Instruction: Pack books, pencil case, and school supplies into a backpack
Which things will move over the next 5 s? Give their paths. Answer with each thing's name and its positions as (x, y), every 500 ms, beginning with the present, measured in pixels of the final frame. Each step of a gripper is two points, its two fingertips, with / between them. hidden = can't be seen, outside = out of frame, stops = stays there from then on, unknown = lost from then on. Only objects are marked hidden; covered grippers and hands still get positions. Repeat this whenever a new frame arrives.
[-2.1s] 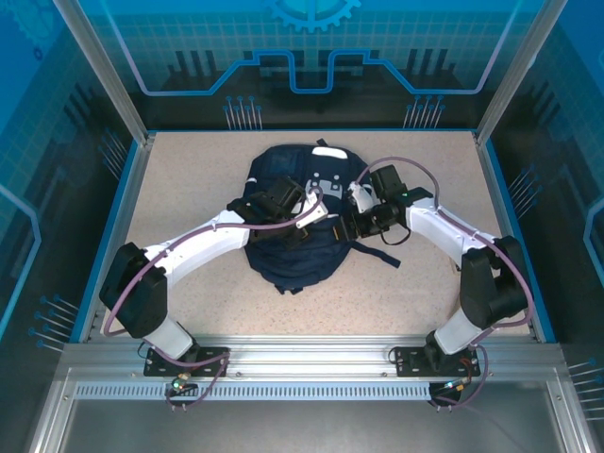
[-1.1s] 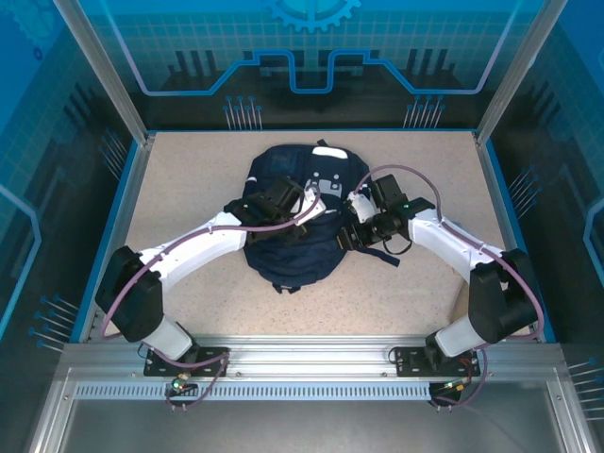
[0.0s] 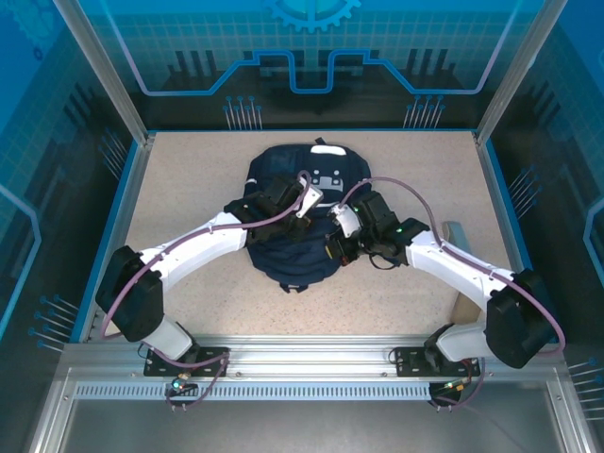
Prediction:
left gripper: (302, 230)/(299, 233) (305, 234)/(302, 237) (307, 232)/(304, 235) (307, 232)/(304, 235) (310, 232)/(306, 236) (318, 238)/(313, 242) (322, 249)/(316, 250) (316, 245)/(313, 247) (293, 254)/(292, 256) stops
right gripper: (327, 250)/(329, 252) (329, 240)/(327, 240) (336, 221)/(351, 235) (331, 214)/(344, 229) (324, 211)/(338, 227) (319, 212)/(331, 226) (318, 213)/(328, 226) (319, 216)/(328, 226) (327, 216)/(335, 224) (333, 219)/(340, 227) (338, 224)/(345, 231)

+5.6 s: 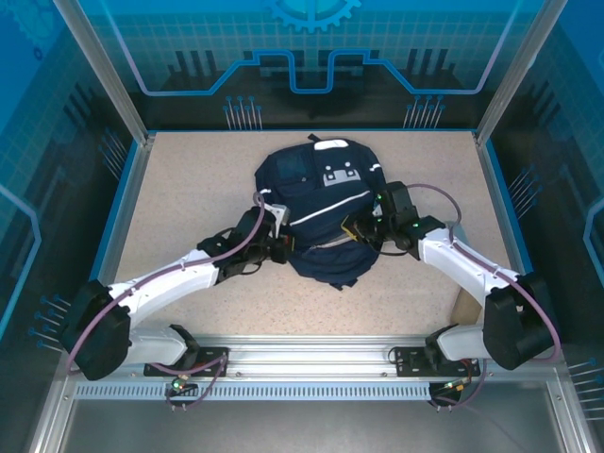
navy backpack: (324, 210) (324, 210) (324, 210) (323, 210) (323, 210) (323, 210) (323, 210) (316, 206) (306, 201) stops
left gripper: (293, 246)/(291, 248) (304, 249)/(300, 251) (314, 253)/(310, 254) (312, 253)/(308, 254) (303, 251)/(300, 252) (292, 244)/(291, 246) (283, 229)/(281, 231) (276, 219)/(273, 222) (262, 207)/(261, 214) (250, 200)/(252, 208) (247, 202)/(249, 211)
right gripper: (344, 229)/(351, 236) (344, 229)/(351, 235) (344, 228)/(351, 234) (345, 227)/(351, 234) (345, 227)/(352, 233) (346, 226)/(352, 233) (346, 225)/(353, 231) (332, 219)/(341, 227) (324, 212)/(336, 222) (380, 224)/(400, 235) (429, 245)/(456, 267)

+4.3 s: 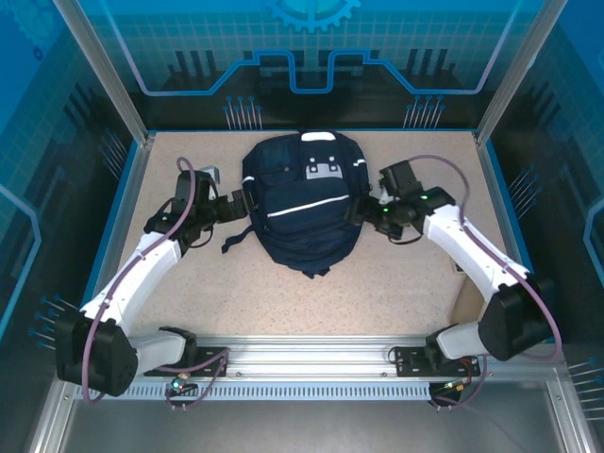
tan pencil case: (468, 303) (468, 303) (468, 302) (461, 294) (441, 278) (422, 270) (406, 263) (404, 261) (404, 259) (400, 245) (399, 242)
slim light blue box: (459, 247) (459, 247) (459, 247) (457, 243) (453, 234) stops
left gripper: (252, 199)/(253, 208) (248, 201)/(250, 210) (246, 203)/(248, 212) (246, 204)/(248, 213) (246, 205)/(248, 213) (246, 205)/(248, 213) (247, 205)/(248, 213) (247, 205)/(249, 213) (256, 207)/(257, 215) (294, 220)/(291, 225) (312, 237)/(306, 238)
right gripper: (346, 216)/(358, 225) (413, 236)/(439, 254) (442, 253)/(468, 277) (442, 254)/(469, 282) (421, 246)/(456, 279) (401, 251)/(441, 275) (386, 257)/(428, 271) (385, 264)/(421, 274) (386, 262)/(420, 272) (384, 249)/(413, 256) (384, 246)/(412, 253)

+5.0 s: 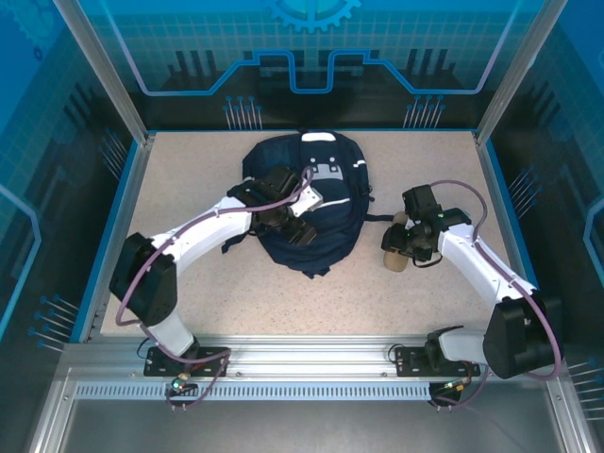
navy backpack: (306, 201) (306, 201) (306, 203) (307, 213) (309, 214) (309, 213) (309, 212) (309, 211) (309, 211) (309, 211) (312, 206)
tan pencil case: (399, 242) (399, 241) (392, 239) (363, 229) (326, 215) (315, 205) (311, 199) (310, 198) hidden hidden hidden
left gripper: (312, 237)/(306, 238) (307, 235)/(303, 234) (302, 221)/(299, 223) (294, 200)/(292, 202) (298, 192)/(296, 195) (300, 190)/(297, 193) (301, 191)/(298, 193) (301, 191)/(298, 193) (307, 191)/(305, 194) (315, 192)/(312, 194) (311, 207)/(308, 210)
right gripper: (384, 246)/(412, 253) (384, 246)/(411, 253) (378, 243)/(405, 250) (350, 233)/(374, 238) (314, 217)/(338, 224) (303, 205)/(325, 217) (302, 200)/(321, 213) (301, 198)/(321, 214) (318, 209)/(340, 227) (339, 223)/(365, 243) (355, 228)/(379, 246)

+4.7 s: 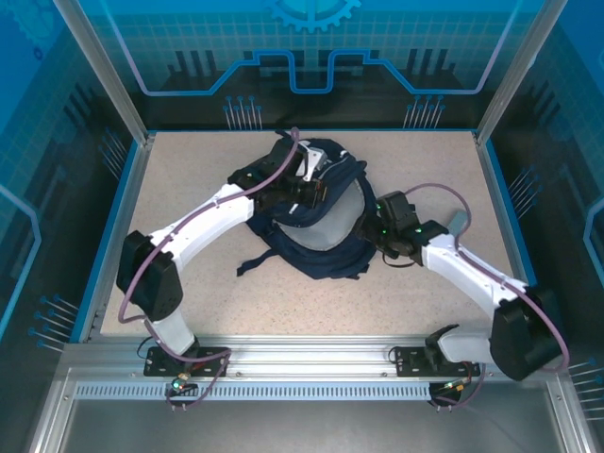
navy backpack: (311, 208) (312, 205) (312, 204) (312, 204) (311, 203) (312, 202) (314, 201) (315, 200) (314, 195) stops
left gripper: (325, 193)/(322, 196) (302, 215)/(299, 220) (285, 232)/(281, 238) (285, 235)/(282, 238) (287, 230)/(284, 233) (289, 229)/(286, 231) (290, 231)/(287, 233) (291, 230)/(287, 233) (289, 223)/(285, 226) stops
right gripper: (357, 231)/(378, 248) (354, 225)/(379, 244) (349, 222)/(378, 241) (344, 223)/(375, 242) (343, 222)/(374, 241) (338, 222)/(369, 240) (331, 221)/(361, 240) (324, 219)/(352, 237) (319, 212)/(341, 227) (319, 210)/(336, 222) (322, 208)/(333, 217)

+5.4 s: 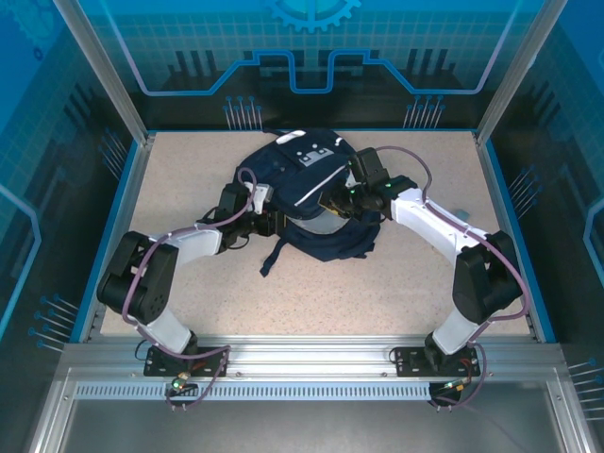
left gripper: (286, 221)/(282, 225) (284, 216)/(282, 219) (281, 221)/(279, 224) (304, 238)/(302, 241) (308, 243)/(310, 247) (292, 235)/(293, 241) (280, 228)/(279, 235) (277, 223)/(272, 238) (278, 224)/(267, 243) (283, 226)/(274, 242) (288, 226)/(282, 238)
right gripper: (321, 204)/(330, 210) (320, 202)/(329, 210) (320, 207)/(328, 212) (317, 213)/(326, 219) (324, 219)/(345, 230) (312, 239)/(327, 249) (298, 248)/(307, 257) (295, 246)/(305, 256) (294, 244)/(303, 254) (295, 242)/(303, 251) (296, 240)/(304, 248)

